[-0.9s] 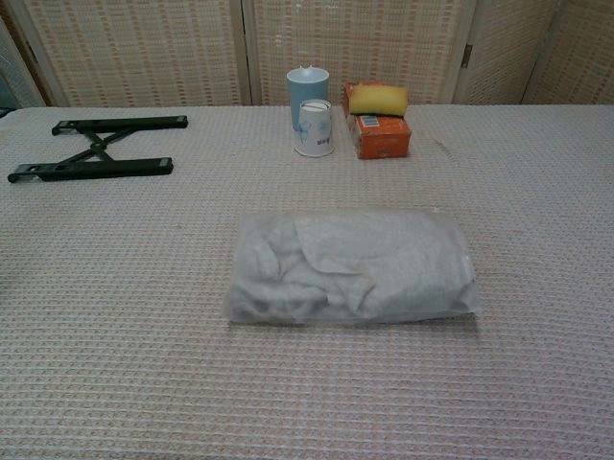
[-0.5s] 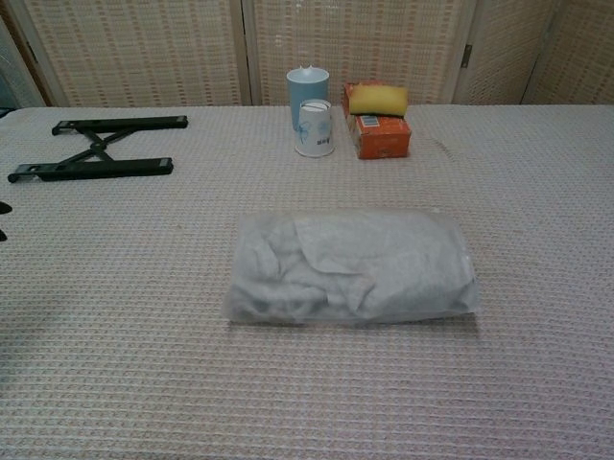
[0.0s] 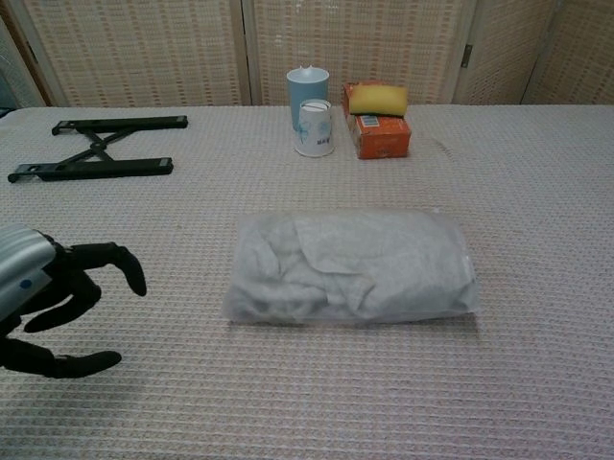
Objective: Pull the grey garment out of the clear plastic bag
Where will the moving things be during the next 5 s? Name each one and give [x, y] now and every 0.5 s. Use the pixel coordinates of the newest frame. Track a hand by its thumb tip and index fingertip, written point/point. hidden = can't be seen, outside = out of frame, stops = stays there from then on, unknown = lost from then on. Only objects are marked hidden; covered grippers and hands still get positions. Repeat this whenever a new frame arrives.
clear plastic bag: [351, 266] [351, 266] [351, 266] [352, 266] [356, 267] [357, 270] [356, 267] [354, 263] [347, 262] [285, 227] [206, 220]
grey garment: [352, 266] [352, 266] [352, 266] [353, 266] [357, 267] [359, 270] [358, 267] [356, 263] [353, 262] [420, 246] [502, 238]
left robot hand: [121, 357]/[143, 294] [201, 354]/[231, 289] [216, 330]/[238, 281] [230, 312]/[238, 289] [246, 307]/[248, 301] [249, 311]/[251, 306] [246, 302]/[248, 296] [242, 292]/[244, 286] [232, 279]/[234, 274] [153, 231]/[155, 225] [89, 207]/[94, 196]
right robot hand: outside outside outside outside outside [612, 230]/[586, 190] [525, 241]/[504, 208] [468, 263]/[446, 216] [459, 254]/[450, 225] [545, 206]/[545, 191] outside

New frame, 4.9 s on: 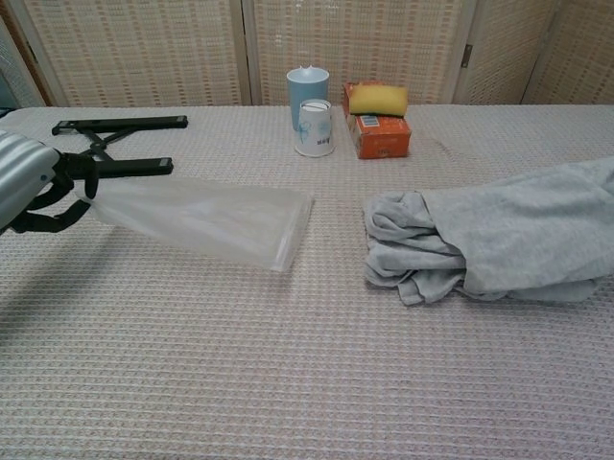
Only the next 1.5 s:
left robot hand: [88, 202]/[91, 196] [90, 225]/[107, 192] outside outside

